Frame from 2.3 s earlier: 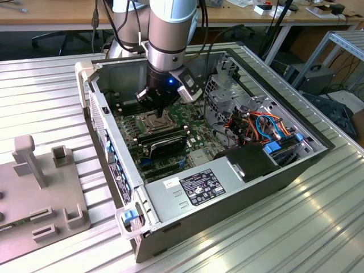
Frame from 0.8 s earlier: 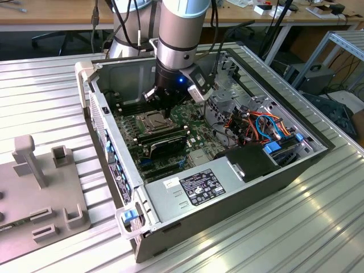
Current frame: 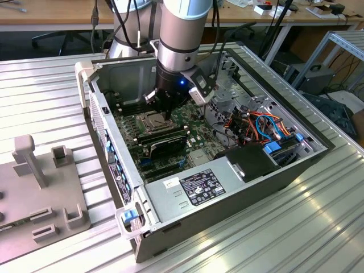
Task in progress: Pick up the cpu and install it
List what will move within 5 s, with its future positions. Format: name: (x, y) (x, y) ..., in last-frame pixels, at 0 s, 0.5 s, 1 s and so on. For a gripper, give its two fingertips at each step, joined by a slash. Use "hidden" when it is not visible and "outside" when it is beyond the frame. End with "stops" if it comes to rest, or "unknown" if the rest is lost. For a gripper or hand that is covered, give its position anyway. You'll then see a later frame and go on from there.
metal CPU socket lever: (167, 121) (167, 121) (166, 122) (165, 122) (165, 122) (164, 122) (163, 123) (163, 123) (162, 124) stops
gripper: (167, 117)/(167, 118) (167, 119)/(167, 119) (165, 119)/(165, 119) (163, 120)/(163, 120) (163, 120)/(162, 120) (162, 120)/(162, 120) (160, 121)/(160, 121) (160, 121)/(160, 121) (159, 121)/(159, 121) (158, 123)/(158, 123) (156, 127)/(156, 127)

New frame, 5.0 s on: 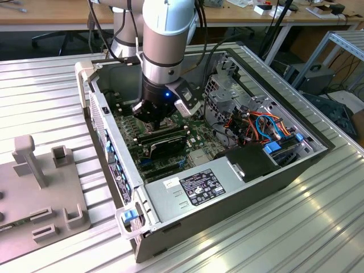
gripper: (156, 127)/(156, 127) (156, 127)/(156, 128) (154, 128)/(153, 128) (151, 129)/(151, 129) (150, 129)/(150, 130) (150, 130)/(150, 130) stops

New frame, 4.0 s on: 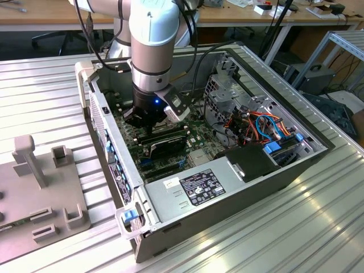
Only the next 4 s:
gripper: (149, 132)/(149, 132) (149, 132)/(149, 132) (149, 133)/(149, 133) (150, 133)/(149, 133) (150, 130)/(150, 130) (150, 127)/(150, 127) (151, 125)/(151, 125) (157, 123)/(157, 123) (161, 120)/(161, 120)

